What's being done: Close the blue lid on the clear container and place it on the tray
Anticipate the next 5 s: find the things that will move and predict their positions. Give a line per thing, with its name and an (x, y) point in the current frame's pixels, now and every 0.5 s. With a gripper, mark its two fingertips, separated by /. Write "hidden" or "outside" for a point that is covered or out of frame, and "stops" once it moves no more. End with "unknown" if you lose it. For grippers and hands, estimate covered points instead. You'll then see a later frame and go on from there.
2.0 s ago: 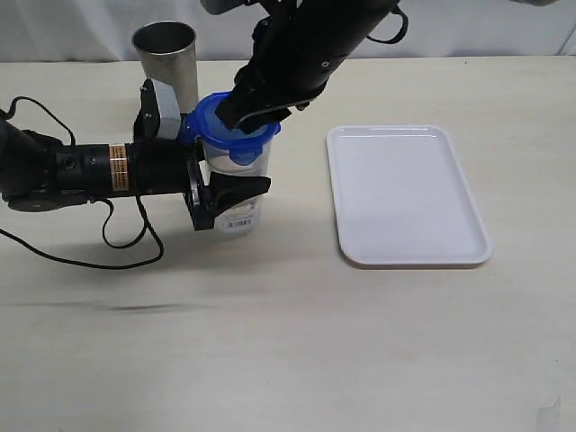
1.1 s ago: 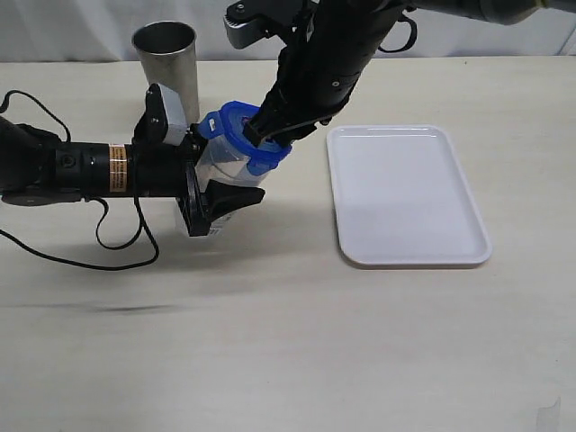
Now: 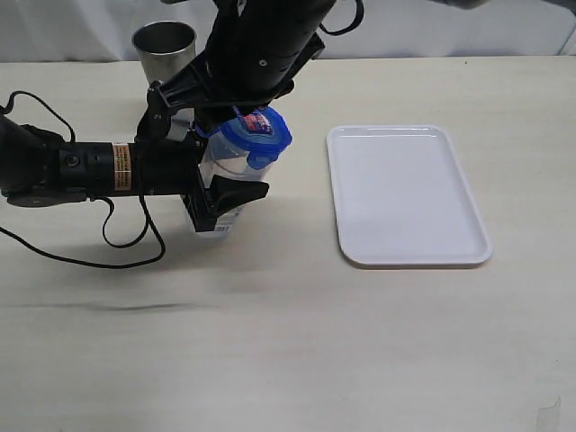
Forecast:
robot's right gripper: (198, 130)/(239, 112) (206, 140)/(243, 122) (207, 150)/(233, 126) (213, 153)/(235, 129) (217, 153)/(236, 129) (211, 145)/(230, 122) (192, 130)/(214, 115) (250, 35)/(254, 32) (476, 84)/(481, 79) outside outside

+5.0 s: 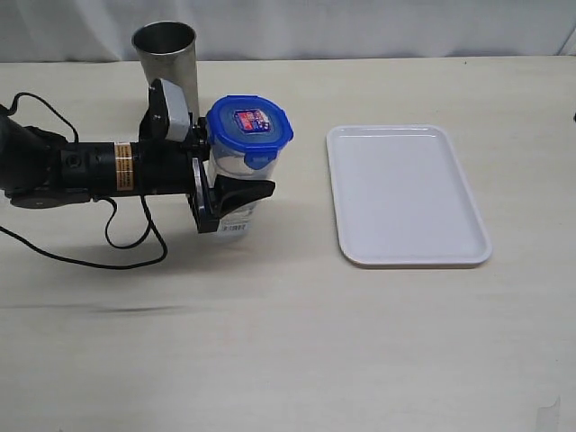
clear plastic container: (239, 177) (241, 175) (241, 175) (241, 175) (241, 175) (241, 175) (244, 169) (309, 160) (325, 141) (298, 131) (295, 115)
blue snap lid: (250, 126) (250, 123) (250, 123) (250, 123) (250, 123) (250, 124) (250, 116) (336, 130) (368, 135) (336, 141) (330, 150)
robot's left gripper: (259, 145)/(274, 187) (260, 143)/(275, 186) (260, 143)/(275, 185) (260, 143)/(275, 185) (260, 143)/(275, 186) (260, 144)/(275, 186) (261, 142)/(276, 185) (336, 130)/(351, 182) (340, 110)/(340, 163) (308, 107)/(291, 155) (324, 110)/(292, 150)

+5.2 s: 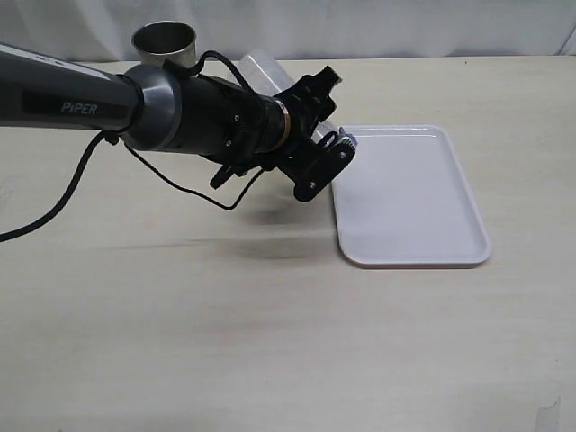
clear plastic container: (293, 109) (338, 114) (408, 136) (419, 157) (412, 157) (406, 157) (406, 159) stops
blue snap lid: (328, 154) (372, 123) (433, 87) (430, 104) (423, 104) (417, 105) (419, 108) stops
robot's left gripper: (322, 107)/(286, 144) (354, 117)/(336, 168) (433, 89)/(467, 131) (460, 133)/(492, 173) (470, 159)/(499, 202) (424, 123)/(455, 158) (415, 125)/(447, 158) (406, 117)/(452, 163) (407, 117)/(452, 165) (405, 122)/(451, 168) (381, 138)/(414, 183)

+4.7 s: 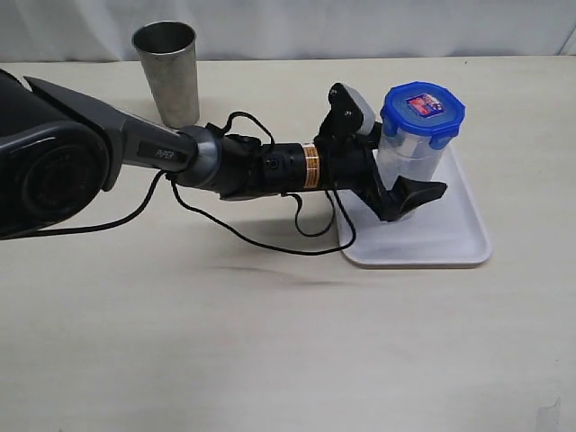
robot's left gripper: (406, 138)/(444, 188) (377, 146)/(400, 196) (331, 141)/(346, 185) (309, 102)/(333, 145) (218, 82)/(264, 132) (142, 51)/(207, 112) (49, 53)/(138, 126) outside outside outside outside

